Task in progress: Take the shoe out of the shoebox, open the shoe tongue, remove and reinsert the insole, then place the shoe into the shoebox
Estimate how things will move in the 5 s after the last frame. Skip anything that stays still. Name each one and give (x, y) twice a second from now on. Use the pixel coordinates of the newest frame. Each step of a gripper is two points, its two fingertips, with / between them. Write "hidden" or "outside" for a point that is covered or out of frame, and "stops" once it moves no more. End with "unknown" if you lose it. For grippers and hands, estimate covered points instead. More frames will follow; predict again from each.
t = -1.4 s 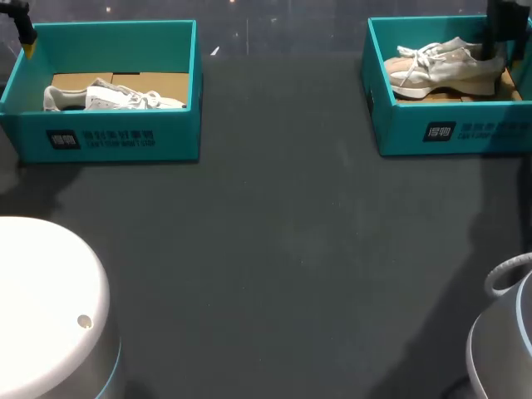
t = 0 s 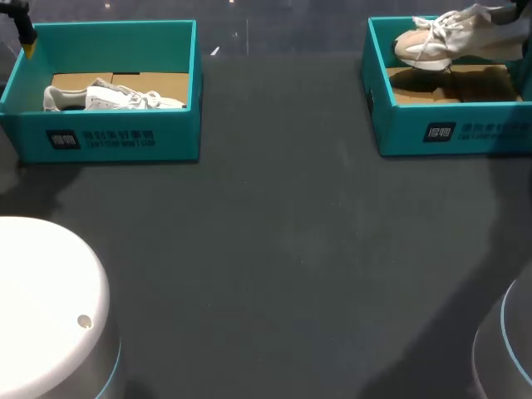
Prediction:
beige and white sneaker: (461, 38) (454, 29) (446, 20) (430, 18) (378, 47) (339, 85) (337, 114) (316, 176) (300, 219) (291, 234) (284, 250)
black and blue insole: hidden hidden hidden hidden hidden hidden hidden hidden (303, 222) (294, 237) (287, 250)
robot's right gripper: (527, 32)/outside outside outside outside (463, 24)/(473, 21) (419, 63)/(429, 60) (418, 98)/(428, 96) (392, 178)/(401, 176) (388, 201)/(397, 200) (372, 226)/(380, 225) (360, 242)/(368, 241)

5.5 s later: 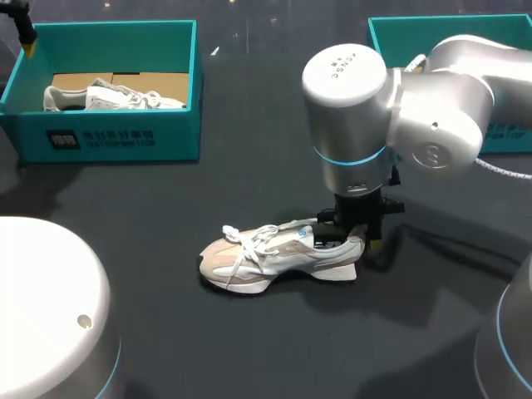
robot's right gripper: (358, 248)/(367, 247) (357, 249)/(367, 248) (337, 243)/(374, 239) (334, 214)/(380, 204) (364, 207)/(401, 189) (387, 217)/(402, 190) (407, 231)/(406, 195) (411, 247)/(407, 208) (405, 254)/(402, 214) (412, 263)/(408, 225) (399, 264)/(397, 227)

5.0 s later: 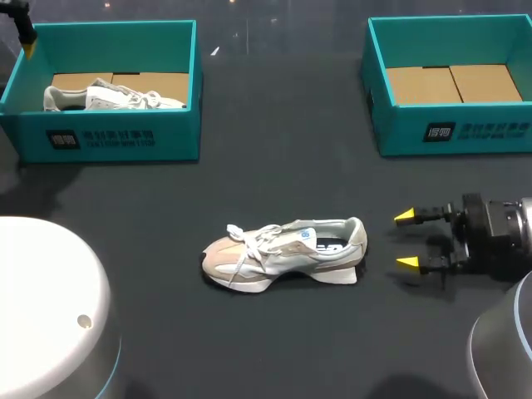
robot's left gripper: (25, 55)/outside (25, 55)/outside (25, 55)/outside (25, 55)/outside (25, 55)/outside (25, 55)/outside (25, 55)/outside (25, 55)/outside (35, 52)/outside (78, 76)/(26, 83) (83, 78)/(35, 94)
robot's right gripper: (399, 264)/(397, 227) (377, 268)/(376, 231) (364, 269)/(362, 233) (355, 272)/(352, 235) (344, 273)/(341, 235) (335, 276)/(330, 238) (328, 274)/(323, 240) stops

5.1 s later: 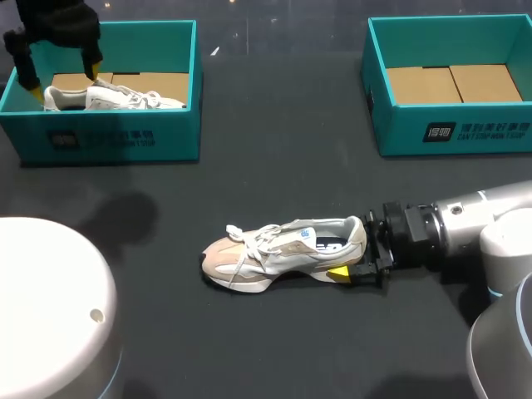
robot's left gripper: (87, 81)/(42, 100) (97, 97)/(72, 125) (119, 100)/(122, 128) (133, 105)/(163, 129) (173, 156)/(222, 170) (188, 172)/(241, 173) (226, 213)/(278, 205) (258, 214)/(310, 210) (282, 224)/(330, 223) (283, 228)/(328, 233) (279, 236)/(320, 246)

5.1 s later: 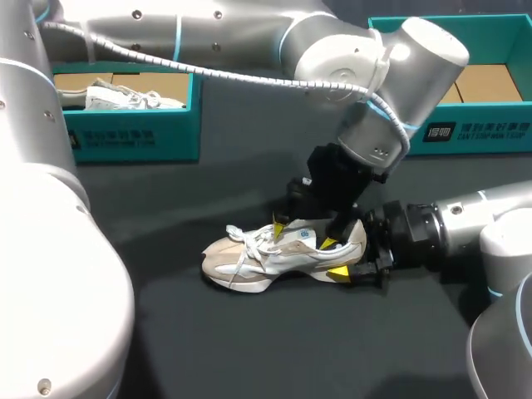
robot's left gripper: (277, 236)/(316, 246) (273, 234)/(301, 247) (281, 237)/(297, 245) (286, 235)/(289, 237) (268, 229)/(269, 229) (237, 236)/(238, 236) (205, 246)/(225, 250) (206, 245)/(229, 248) (226, 203)/(254, 202) (272, 179)/(277, 180) (279, 182)/(279, 182)

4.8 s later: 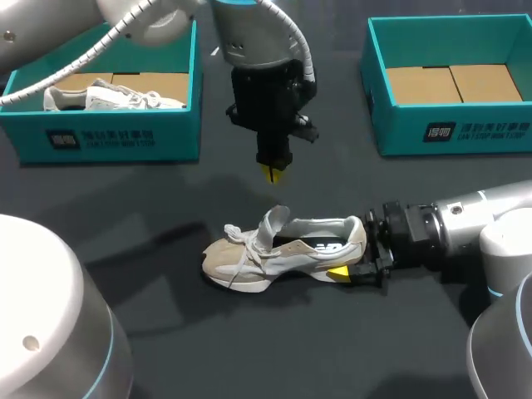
robot's left gripper: (277, 180)/(277, 180) (296, 192)/(296, 192) (318, 203)/(318, 204) (342, 231)/(342, 231) (335, 233)/(335, 233) (327, 234)/(327, 234) (315, 248)/(315, 248) (300, 260)/(300, 261) (299, 256)/(300, 269) (299, 252)/(300, 261) (299, 252)/(299, 254)

